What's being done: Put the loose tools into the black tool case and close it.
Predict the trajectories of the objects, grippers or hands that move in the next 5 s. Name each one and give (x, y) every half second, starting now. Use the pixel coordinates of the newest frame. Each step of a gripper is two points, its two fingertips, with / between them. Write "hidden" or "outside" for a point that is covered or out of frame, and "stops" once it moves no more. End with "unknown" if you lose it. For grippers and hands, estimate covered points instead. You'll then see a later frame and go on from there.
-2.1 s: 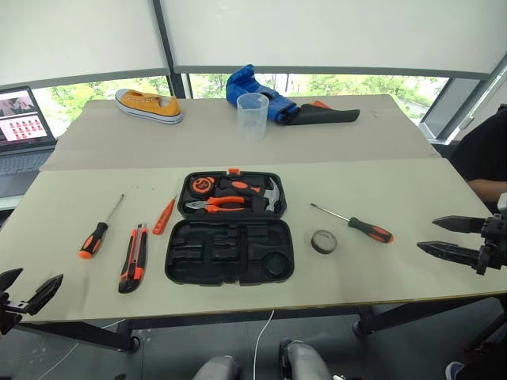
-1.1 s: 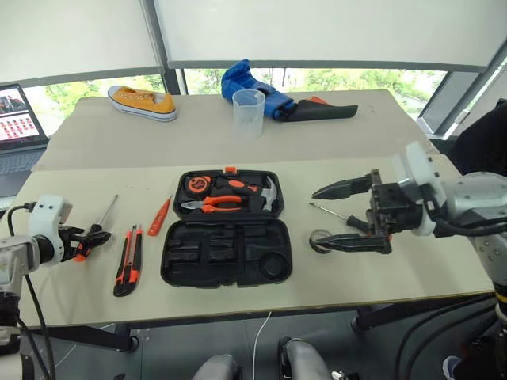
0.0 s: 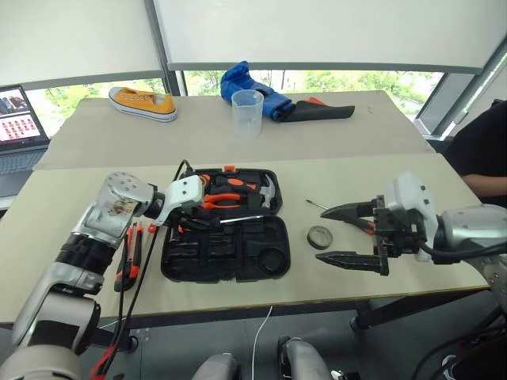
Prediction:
black and orange screwdriver: (218, 222) (221, 219) (219, 225) (219, 224) (222, 225) (219, 225) (214, 225) (210, 226) stops
black and orange screwdriver: (351, 220) (353, 220) (353, 220) (354, 220) (355, 221) (353, 221) (347, 219) (339, 211) (260, 213) (234, 230) (233, 232)
orange voltage tester pen: (160, 215) (162, 215) (162, 215) (162, 215) (163, 215) (162, 215) (156, 217) (151, 218) (152, 218) (150, 217) (147, 218)
orange and black utility knife: (129, 258) (131, 257) (131, 257) (131, 257) (133, 256) (131, 257) (125, 260) (122, 263) (121, 263) stops
roll of black tape: (319, 237) (322, 237) (322, 237) (322, 237) (322, 237) (322, 237) (315, 236) (311, 234) (313, 236) (312, 235) (309, 234)
black plastic tool case: (227, 226) (228, 226) (228, 225) (227, 223) (228, 223) (227, 223) (221, 224) (217, 224) (218, 224) (217, 224) (214, 224)
left gripper: (209, 222)/(212, 226) (214, 218)/(216, 223) (212, 224)/(214, 229) (215, 220)/(217, 227) (230, 218)/(231, 226) (225, 190)/(227, 217) (234, 199)/(238, 235) (205, 217)/(203, 252) (179, 217)/(181, 254) (176, 210)/(180, 249) (179, 209)/(183, 247)
right gripper: (320, 215)/(314, 256) (322, 213)/(314, 253) (320, 212)/(312, 251) (319, 215)/(311, 253) (319, 218)/(311, 257) (368, 230)/(353, 255) (367, 221)/(353, 238) (354, 214)/(347, 223) (282, 209)/(281, 223) (255, 220)/(257, 240) (247, 223)/(249, 241)

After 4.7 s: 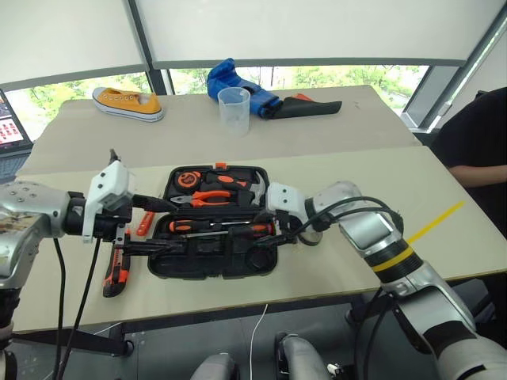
orange voltage tester pen: (148, 218) (147, 218) (146, 219) (145, 220) (151, 218) (154, 217) (150, 219) (151, 218) (141, 209) (168, 219) (197, 233)
orange and black utility knife: (118, 264) (117, 264) (117, 265) (116, 266) (121, 262) (124, 260) (119, 264) (120, 263) (121, 262) (124, 258) (128, 255)
left gripper: (178, 208)/(182, 247) (180, 209)/(183, 248) (181, 210)/(184, 248) (173, 212)/(178, 248) (110, 244)/(132, 266) (95, 222)/(127, 234) (136, 206)/(152, 210) (148, 211)/(160, 213) (141, 206)/(150, 208) (168, 218)/(173, 221) (195, 230)/(197, 238)
right gripper: (253, 220)/(254, 244) (244, 225)/(245, 240) (235, 230)/(236, 236) (235, 208)/(234, 214) (261, 193)/(258, 218) (278, 196)/(272, 231) (284, 201)/(273, 238) (287, 200)/(274, 237) (294, 202)/(283, 240) (300, 212)/(290, 250) (301, 221)/(291, 259)

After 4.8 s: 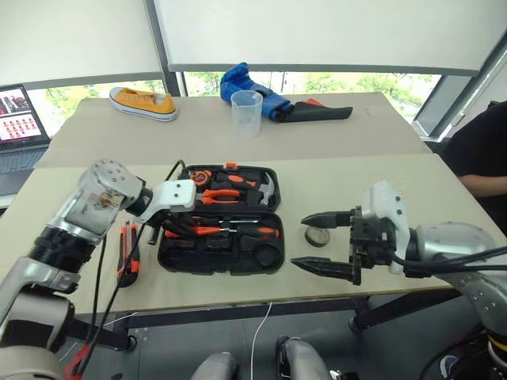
orange voltage tester pen: (196, 232) (197, 235) (198, 238) (198, 239) (198, 239) (198, 239) (197, 240) (195, 240) (194, 241) (190, 244) (191, 243)
orange and black utility knife: (128, 255) (127, 256) (126, 257) (126, 257) (127, 257) (126, 257) (126, 258) (125, 259) (125, 260) (120, 264) (119, 239)
left gripper: (195, 231)/(198, 236) (195, 228)/(195, 242) (195, 225)/(191, 248) (194, 215)/(194, 240) (206, 225)/(206, 229) (203, 233)/(203, 236) (196, 232)/(196, 235) (166, 234)/(173, 237) (117, 248)/(141, 248) (102, 257)/(130, 255) (114, 237)/(131, 240)
right gripper: (300, 222)/(291, 260) (302, 220)/(291, 258) (304, 219)/(291, 255) (303, 219)/(290, 256) (298, 217)/(286, 254) (297, 214)/(284, 251) (294, 212)/(282, 248) (283, 211)/(273, 246) (265, 215)/(262, 253) (256, 216)/(255, 255) (266, 219)/(263, 259)

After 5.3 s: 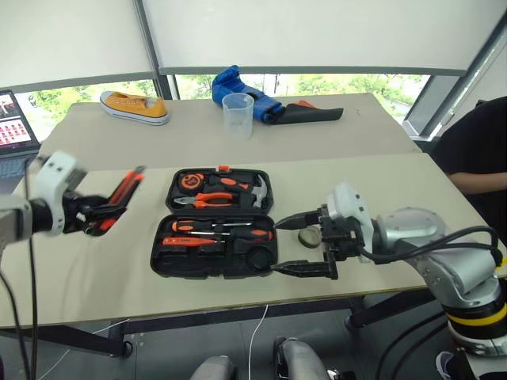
orange and black utility knife: (117, 202) (194, 247) (196, 253) (198, 259) (199, 260) (202, 261) stops
left gripper: (114, 202)/(127, 209) (181, 250)/(185, 256) (187, 242)/(187, 255) (194, 234)/(189, 254) (195, 244)/(194, 251) (201, 248)/(201, 252) (200, 248)/(201, 252) (199, 249)/(199, 253) (202, 250)/(202, 254) (208, 247)/(207, 256) (230, 226)/(225, 255)
right gripper: (273, 226)/(270, 268) (287, 228)/(280, 268) (289, 228)/(280, 268) (290, 228)/(280, 267) (291, 227)/(280, 265) (292, 226)/(280, 263) (292, 225)/(281, 262) (293, 224)/(281, 261) (294, 225)/(282, 261) (298, 225)/(286, 260) (315, 231)/(300, 259)

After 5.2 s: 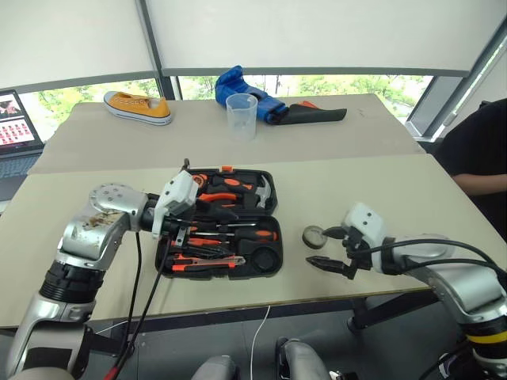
black and orange screwdriver: (215, 226) (215, 226) (215, 226) (212, 226) (208, 227) (217, 227) (244, 230) (260, 235) (257, 235) stops
black and orange screwdriver: (238, 235) (239, 235) (238, 235) (237, 236) (233, 236) (242, 236) (269, 237) (284, 242) (281, 241) stops
orange voltage tester pen: (195, 242) (196, 243) (195, 243) (193, 244) (189, 245) (199, 244) (229, 249) (244, 254) (242, 255) stops
orange and black utility knife: (204, 264) (204, 264) (204, 264) (202, 264) (199, 265) (209, 264) (242, 268) (257, 275) (255, 275) stops
roll of black tape: (314, 237) (318, 237) (271, 237) (263, 259) (261, 260) (271, 259) (303, 260) (320, 268) (318, 266) (315, 265) (314, 264)
black plastic tool case: (221, 226) (222, 226) (221, 226) (219, 226) (215, 227) (225, 227) (253, 228) (269, 234) (267, 234) stops
left gripper: (238, 218)/(232, 254) (236, 221)/(229, 259) (227, 239)/(218, 278) (231, 241)/(223, 276) (170, 212)/(177, 235) (158, 239)/(158, 242) (194, 242)/(194, 246) (208, 251)/(208, 254) (211, 224)/(211, 228) (215, 198)/(215, 201) (207, 196)/(207, 199)
right gripper: (322, 233)/(306, 259) (312, 239)/(307, 245) (265, 241)/(257, 251) (257, 257)/(253, 275) (299, 223)/(292, 235) (301, 234)/(300, 237) (316, 237)/(316, 240) (337, 253)/(336, 256) (320, 220)/(320, 223) (303, 187)/(303, 191) (306, 187)/(306, 190)

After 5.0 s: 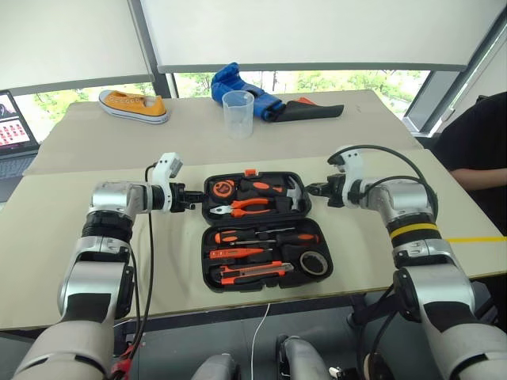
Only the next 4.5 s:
black and orange screwdriver: (253, 234) (253, 235) (251, 225) (253, 218) hidden hidden hidden hidden hidden hidden
black and orange screwdriver: (277, 240) (277, 242) (275, 229) (276, 224) hidden hidden hidden hidden hidden hidden
orange voltage tester pen: (238, 253) (237, 254) (235, 238) (237, 231) hidden hidden hidden hidden hidden hidden
orange and black utility knife: (252, 273) (250, 275) (247, 255) (248, 248) hidden hidden hidden hidden hidden hidden
roll of black tape: (314, 264) (312, 268) (309, 248) (308, 245) hidden hidden hidden hidden hidden hidden
black plastic tool case: (263, 233) (263, 234) (260, 215) (263, 208) (265, 227) (270, 236) (279, 234) (280, 234) (279, 235) (275, 232)
left gripper: (207, 196)/(207, 199) (208, 196)/(208, 199) (206, 184)/(206, 187) (205, 179)/(205, 182) (174, 207)/(182, 219) (180, 224)/(188, 237) (223, 228)/(223, 231) (244, 204)/(244, 207) (257, 224)/(257, 228) (263, 224)/(263, 227)
right gripper: (306, 187)/(306, 190) (300, 189)/(300, 192) (304, 179)/(304, 182) (320, 180)/(320, 183) (336, 234)/(332, 250) (337, 254)/(333, 271) (329, 234)/(328, 237) (324, 246)/(323, 248) (308, 256)/(307, 260) (309, 252)/(308, 255)

